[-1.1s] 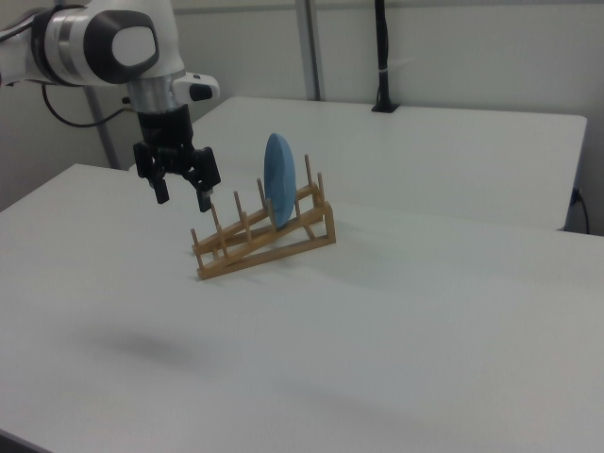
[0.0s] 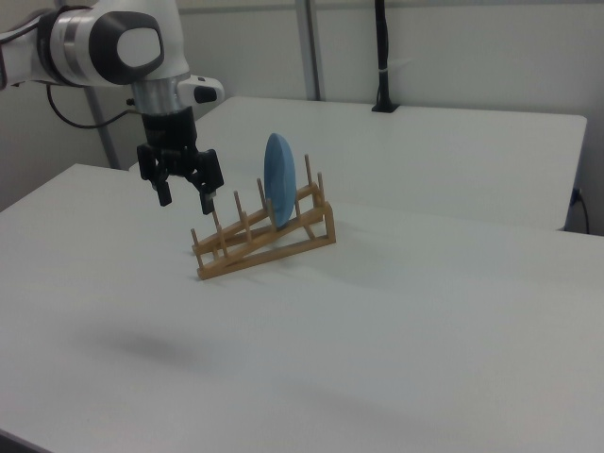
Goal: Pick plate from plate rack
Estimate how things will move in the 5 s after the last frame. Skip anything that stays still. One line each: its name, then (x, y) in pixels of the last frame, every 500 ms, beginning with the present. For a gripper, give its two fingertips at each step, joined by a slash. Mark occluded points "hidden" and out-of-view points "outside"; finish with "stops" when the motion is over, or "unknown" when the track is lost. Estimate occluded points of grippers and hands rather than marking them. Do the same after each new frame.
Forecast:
gripper: (209, 212)/(169, 205) (209, 209)/(170, 202) (210, 207)/(170, 200) (210, 204)/(171, 197) (233, 183)/(197, 174) (254, 169)/(221, 159) (282, 135)/(247, 135) (297, 148)/(268, 156) (293, 148)/(277, 154) (296, 157)/(281, 163) (296, 160)/(292, 162)

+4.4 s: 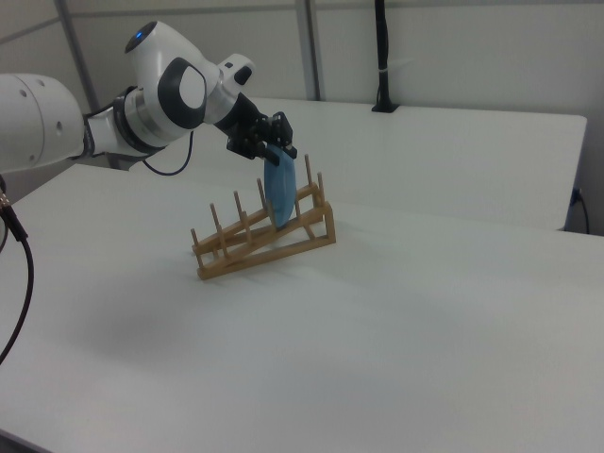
blue plate: (280, 180) (281, 172) (281, 164) (285, 147) (291, 128) (274, 193) (254, 274) (243, 324) (244, 329) stops
gripper: (296, 155)/(280, 162) (296, 158)/(291, 161) (296, 155)/(294, 156) (301, 118)/(299, 119) (309, 121)/(306, 120) (295, 203)/(292, 202) (282, 292)/(279, 291) (291, 330)/(287, 329) (305, 344)/(282, 339) (282, 264)/(238, 257) (232, 222)/(193, 217)

